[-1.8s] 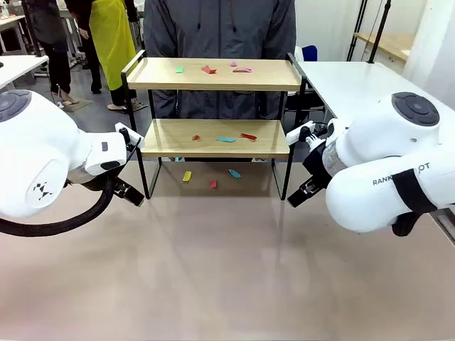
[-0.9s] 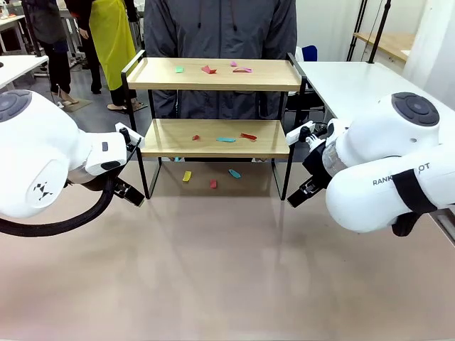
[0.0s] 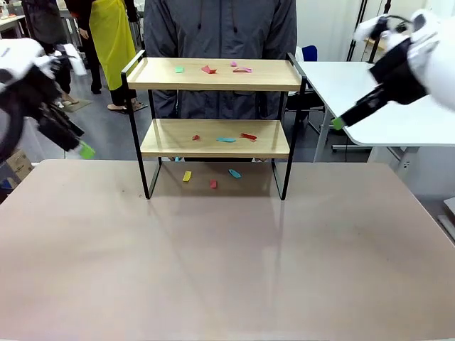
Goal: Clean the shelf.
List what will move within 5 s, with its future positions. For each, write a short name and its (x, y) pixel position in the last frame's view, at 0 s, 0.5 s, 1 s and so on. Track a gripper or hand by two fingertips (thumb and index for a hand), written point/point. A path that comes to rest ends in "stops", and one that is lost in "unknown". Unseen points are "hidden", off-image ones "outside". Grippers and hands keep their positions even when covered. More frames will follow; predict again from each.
turquoise microfiber duster: (178, 156) (178, 156) (178, 156) (178, 156) (178, 156) (178, 156) (178, 156) (178, 156) hidden (169, 105) (126, 99)
hand on the left: outside outside outside outside outside outside outside outside outside (163, 118)/(162, 131) (121, 92)/(124, 109)
robot's left gripper: (92, 156)/(83, 137) (53, 157)/(63, 135) (55, 160)/(65, 138) (53, 158)/(63, 135) (46, 164)/(61, 142) (51, 159)/(66, 136) (50, 152)/(62, 130) (51, 147)/(62, 124) stops
robot's right gripper: (360, 109)/(336, 125) (404, 114)/(391, 128) (406, 122)/(396, 136) (407, 122)/(397, 135) (402, 118)/(398, 131) (392, 126)/(393, 139) (394, 120)/(395, 132) stops

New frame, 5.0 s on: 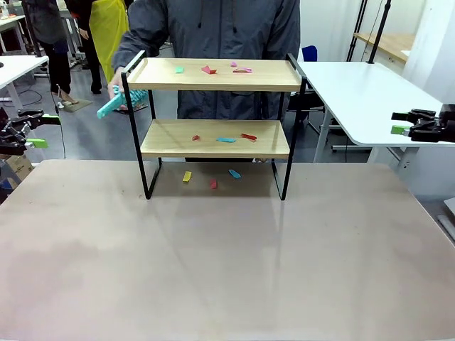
turquoise microfiber duster: (126, 99) (116, 98) (115, 100) (115, 99) (111, 95) (108, 91) (105, 88) stops
hand on the left: (121, 92)/(124, 109) (111, 95)/(115, 113) (110, 97)/(114, 116) (109, 97)/(114, 116) (104, 94)/(110, 114) (99, 92)/(105, 112) (95, 90)/(102, 111) stops
robot's left gripper: (48, 145)/(60, 122) (48, 145)/(60, 122) (48, 145)/(60, 122) (49, 145)/(60, 122) (39, 113)/(46, 95) (57, 86)/(46, 81) (65, 83)/(48, 79) (71, 79)/(52, 75) (78, 86)/(50, 86) (79, 92)/(49, 93) (87, 106)/(57, 106)

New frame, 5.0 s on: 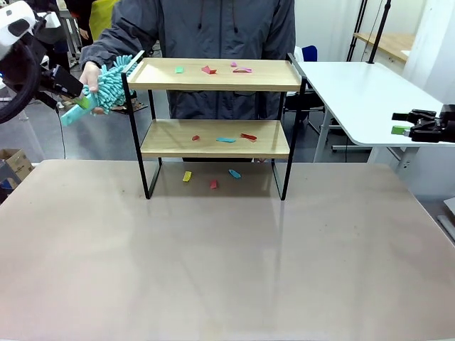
turquoise microfiber duster: (104, 87) (102, 87) (101, 87) (101, 87) (100, 89) (101, 94) (71, 114) (33, 137) (33, 208) (44, 226) (43, 226)
hand on the left: (94, 91)/(101, 112) (92, 90)/(99, 112) (90, 90)/(97, 111) (91, 90)/(99, 111) (89, 79)/(79, 84) outside outside outside outside outside outside
robot's left gripper: (87, 106)/(57, 106) (87, 114)/(66, 113) (85, 116)/(70, 115) (79, 117)/(74, 116) (77, 116)/(72, 116) (78, 120)/(73, 119) (54, 115)/(49, 114) outside outside outside outside

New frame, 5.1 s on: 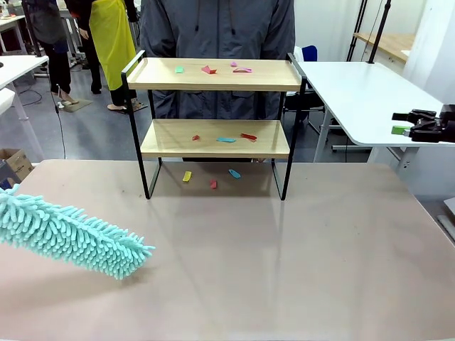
turquoise microfiber duster: (43, 227) (43, 227) (43, 227) (45, 226) (86, 199) (140, 165) (186, 138) (218, 136) (248, 120) (260, 121) (266, 128)
robot's left gripper: outside outside outside outside outside (87, 149)/(87, 146) (135, 148)/(133, 145) (168, 153)/(165, 152) (227, 141)/(222, 140) (256, 142)/(251, 143) (265, 151)/(260, 152)

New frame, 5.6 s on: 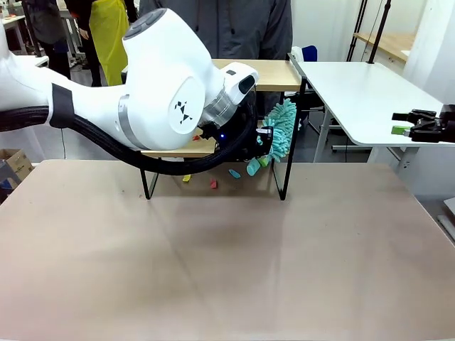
turquoise microfiber duster: (274, 136) (256, 135) (237, 134) (197, 136) (146, 140) (148, 135) (178, 124) (213, 149) (169, 181) (87, 252) (71, 263)
small red paper scrap: (196, 138) hidden hidden hidden hidden (148, 185) (148, 185) (148, 185) hidden (148, 185) (148, 185)
robot's left gripper: (267, 163)/(262, 164) (255, 164)/(250, 165) (232, 164)/(227, 165) (192, 170)/(186, 171) (142, 180)/(135, 180) (142, 177)/(136, 177) (170, 156)/(163, 155) (172, 173)/(168, 171) (95, 195)/(94, 192) outside outside

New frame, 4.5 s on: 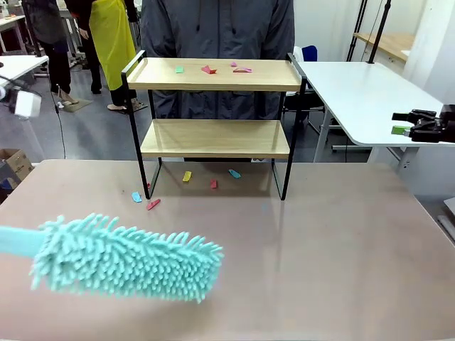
turquoise microfiber duster: (87, 252) (71, 263) (71, 264) (71, 264) (71, 264) (71, 264) (71, 264) (103, 234) (191, 123) (263, 20) (282, 6)
robot's left gripper: outside outside outside outside outside outside outside outside (86, 117)/(87, 117) outside (277, 0)/(269, 2)

